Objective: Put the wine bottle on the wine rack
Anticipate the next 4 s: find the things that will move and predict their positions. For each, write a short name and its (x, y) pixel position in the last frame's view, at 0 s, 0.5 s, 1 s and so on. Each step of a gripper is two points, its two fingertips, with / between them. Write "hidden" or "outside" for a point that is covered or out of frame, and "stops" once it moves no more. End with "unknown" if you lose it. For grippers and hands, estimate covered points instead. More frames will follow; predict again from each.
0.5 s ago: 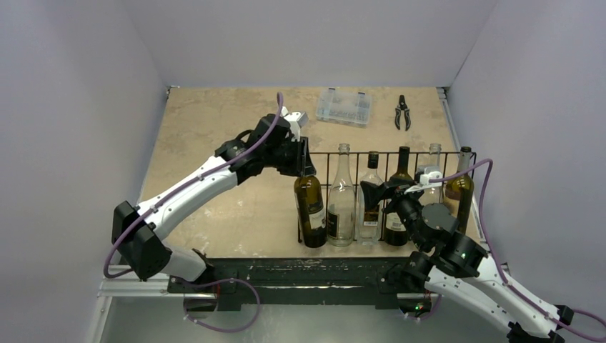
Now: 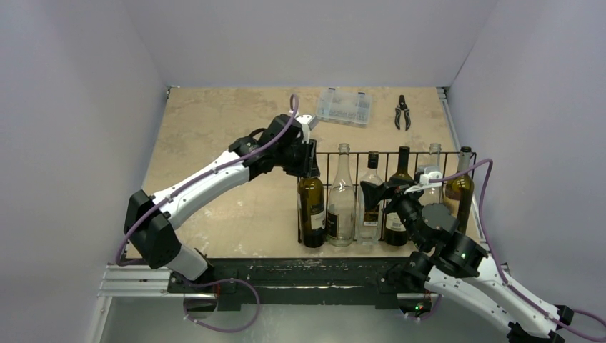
robot's left gripper: (311, 172)/(318, 174) (314, 171)/(321, 173) (314, 170)/(325, 172) (311, 170)/(330, 174) (295, 171)/(316, 176) (247, 169)/(269, 175) (172, 179)/(191, 186) (118, 196)/(135, 203) (105, 202)/(123, 209)
robot's right gripper: (362, 181)/(390, 177) (362, 181)/(390, 177) (362, 181)/(390, 177) (362, 181)/(390, 177) (361, 181)/(389, 177) (359, 181)/(386, 175) (406, 155)/(432, 149) (440, 155)/(462, 145) (439, 156)/(461, 146)

